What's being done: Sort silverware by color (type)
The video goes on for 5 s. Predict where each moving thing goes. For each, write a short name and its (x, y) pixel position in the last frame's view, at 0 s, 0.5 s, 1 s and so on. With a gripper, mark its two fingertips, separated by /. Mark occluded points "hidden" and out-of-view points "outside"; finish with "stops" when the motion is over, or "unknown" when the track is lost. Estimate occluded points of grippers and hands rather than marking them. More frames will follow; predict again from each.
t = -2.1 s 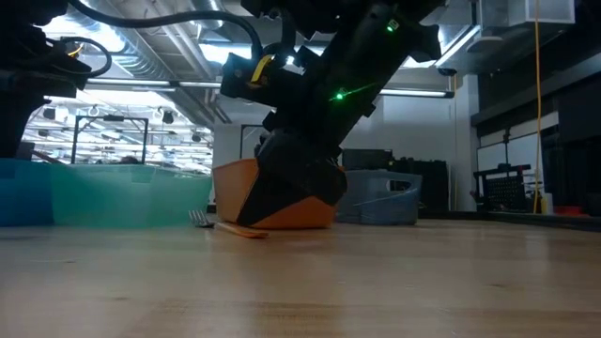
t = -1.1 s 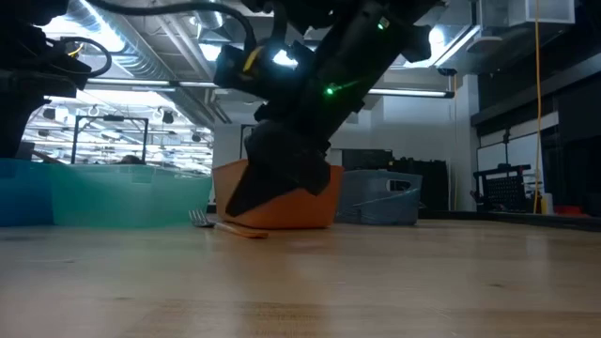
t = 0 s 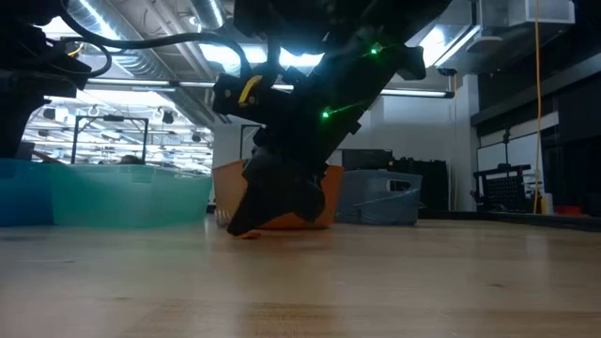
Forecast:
robot's left gripper: (3, 149)/(9, 152) (3, 149)/(9, 152) outside (70, 95)/(77, 92) (191, 33)/(199, 23) (258, 62)/(266, 56) (268, 96)/(271, 95) (252, 118)/(253, 117) (251, 116)/(252, 116) (214, 153)/(230, 147) (220, 171)/(236, 165)
robot's right gripper: (237, 237)/(241, 226) (224, 237)/(228, 228) (235, 142)/(239, 137) (329, 76)/(329, 73) (400, 82)/(399, 76) (418, 113)/(415, 104) (434, 137)/(430, 127) (427, 136)/(423, 127) stops

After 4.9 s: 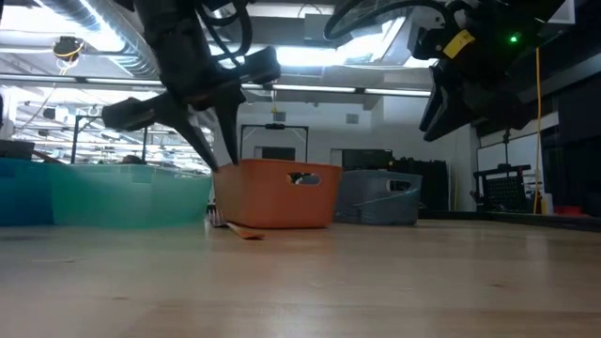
orange-handled fork: (235, 227) (235, 227) (235, 227) (235, 227) (235, 227) (235, 227) (235, 227) (223, 229) (209, 231) (202, 231) (198, 231)
robot's left gripper: (217, 168)/(232, 162) (222, 185)/(237, 178) (225, 227)/(242, 220) (226, 223)/(242, 216) (210, 227)/(227, 222) (230, 220)/(245, 213) (218, 231)/(233, 226) (204, 236)/(220, 232) (181, 244)/(199, 241) (170, 246)/(179, 245) (176, 245)/(186, 244)

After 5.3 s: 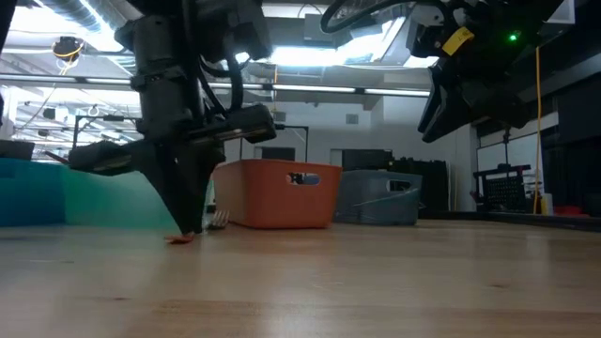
orange-handled fork: (195, 231) (140, 233) (84, 236) (28, 238) (31, 238) (30, 238) (26, 220) (53, 133) (80, 45) (47, 58) (39, 79)
robot's left gripper: (169, 246)/(171, 246) (67, 259)/(67, 259) outside outside outside outside/(3, 248) outside (16, 197)/(17, 197) (122, 60)/(122, 59) (72, 60)/(72, 60) (44, 76)/(44, 76)
robot's right gripper: (424, 139)/(421, 131) (424, 139)/(421, 130) (422, 139)/(418, 130) (422, 138)/(418, 130) (422, 139)/(419, 130) (428, 133)/(425, 124) (461, 93)/(459, 85) (481, 56)/(479, 56) outside (545, 2)/(521, 9) outside

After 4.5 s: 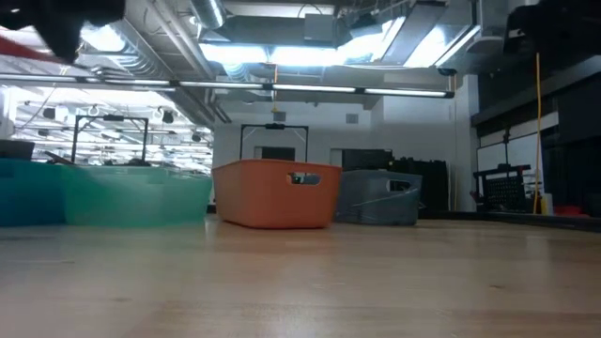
orange-handled fork: (47, 58) (39, 79) (25, 106) (11, 132) (9, 152) (21, 158) (21, 160) stops
robot's left gripper: (72, 60)/(72, 60) (44, 76)/(44, 76) (62, 89)/(62, 89) outside outside (18, 153)/(18, 153) (15, 152)/(17, 153) (28, 153)/(33, 156) (82, 123)/(83, 123) (167, 45)/(167, 45) outside
robot's right gripper: (545, 2)/(521, 9) outside (519, 30)/(502, 35) (516, 38)/(499, 43) (507, 55)/(491, 60) (504, 60)/(489, 65) (504, 61)/(489, 65) (504, 61)/(489, 65) (505, 84)/(490, 88) (467, 110)/(462, 112) (469, 111)/(463, 113)

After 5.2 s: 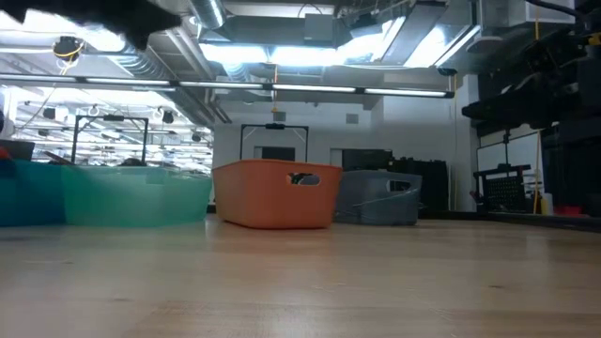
robot's left gripper: (184, 18)/(184, 18) (157, 38)/(157, 38) (158, 72)/(158, 72) (147, 69)/(147, 69) (143, 71)/(143, 71) (144, 71)/(144, 71) (146, 90)/(146, 90) (146, 93)/(146, 93) (154, 91)/(154, 91) stops

